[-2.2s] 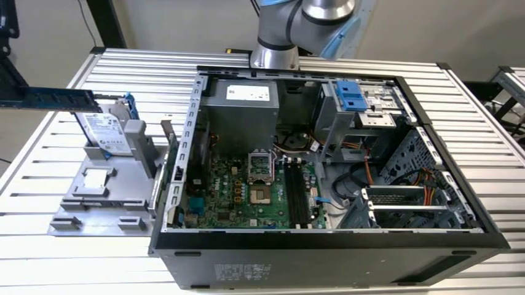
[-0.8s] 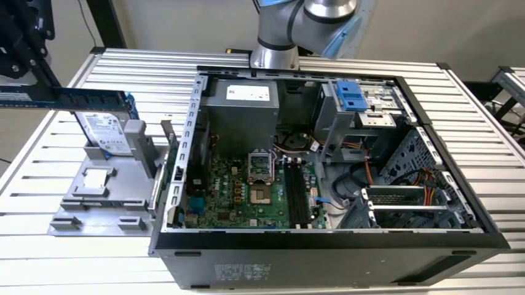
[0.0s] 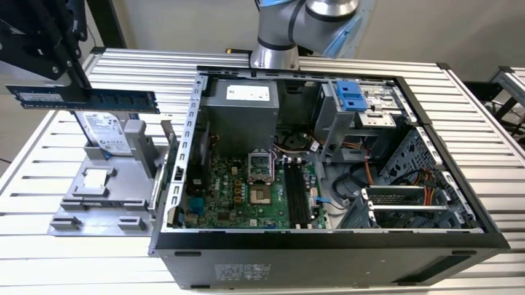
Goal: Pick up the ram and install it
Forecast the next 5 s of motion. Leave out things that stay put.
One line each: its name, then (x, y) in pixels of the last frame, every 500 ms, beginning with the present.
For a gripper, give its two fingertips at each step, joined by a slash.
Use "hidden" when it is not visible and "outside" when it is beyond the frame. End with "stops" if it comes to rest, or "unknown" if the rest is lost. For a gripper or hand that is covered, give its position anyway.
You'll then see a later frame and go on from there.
blue RAM stick: (84, 98) (98, 99) (113, 99) (127, 100) (136, 100) (151, 101) (166, 101) (182, 101) (194, 101) (206, 101) (218, 101)
gripper: (80, 94)/(80, 94) (96, 94)/(96, 94) (112, 95)/(112, 95) (127, 95)/(127, 95) (140, 96)/(140, 96) (153, 96)/(153, 96) (167, 96)/(167, 96) (181, 97)/(181, 97) (194, 97)/(194, 97) (206, 97)/(206, 97) (218, 97)/(218, 97)

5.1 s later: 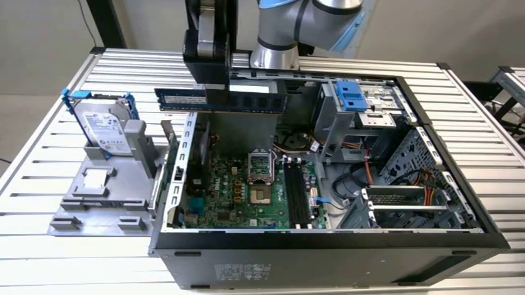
blue RAM stick: (221, 101) (233, 101) (246, 101) (258, 101) (271, 101) (285, 102) (298, 102) (311, 102) (320, 102) (325, 102) (325, 97)
gripper: (221, 97)/(221, 97) (232, 98)/(232, 98) (243, 98)/(243, 98) (253, 98)/(253, 98) (265, 98)/(265, 98) (279, 98)/(279, 98) (293, 99)/(293, 99) (306, 99)/(306, 99) (318, 99)/(318, 99) (322, 99)/(322, 99) (323, 99)/(323, 99)

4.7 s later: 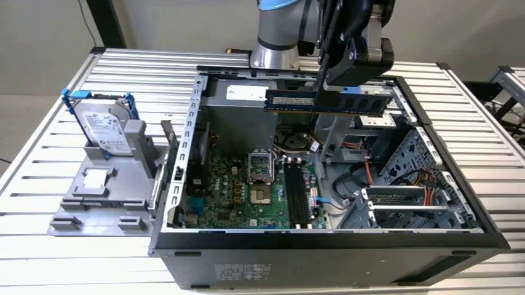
blue RAM stick: (327, 102) (324, 93) (321, 83) (318, 73) (315, 63) (313, 58) (311, 53) stops
gripper: (322, 99)/(322, 99) (322, 97)/(322, 97) (318, 84)/(318, 84) (314, 73)/(314, 73) (311, 62)/(311, 62) (308, 53)/(308, 53) stops

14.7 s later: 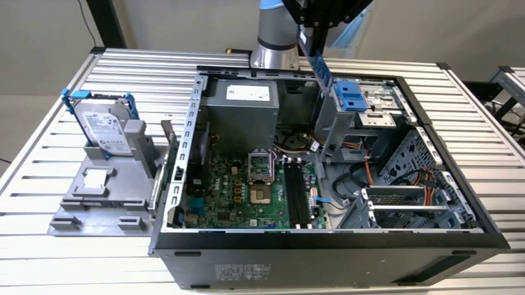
blue RAM stick: (315, 57) (315, 57) (315, 57) (317, 59) (319, 60) (320, 61) (322, 62) (324, 67) (326, 72) (328, 76) (330, 81)
gripper: (313, 53)/(313, 53) (314, 53)/(314, 53) (314, 53)/(314, 53) (314, 53)/(314, 53) (311, 54)/(311, 54) (313, 55)/(313, 55) (319, 57)/(319, 57) (322, 62)/(322, 62) (324, 66)/(324, 66) (326, 71)/(326, 71) (327, 76)/(327, 76)

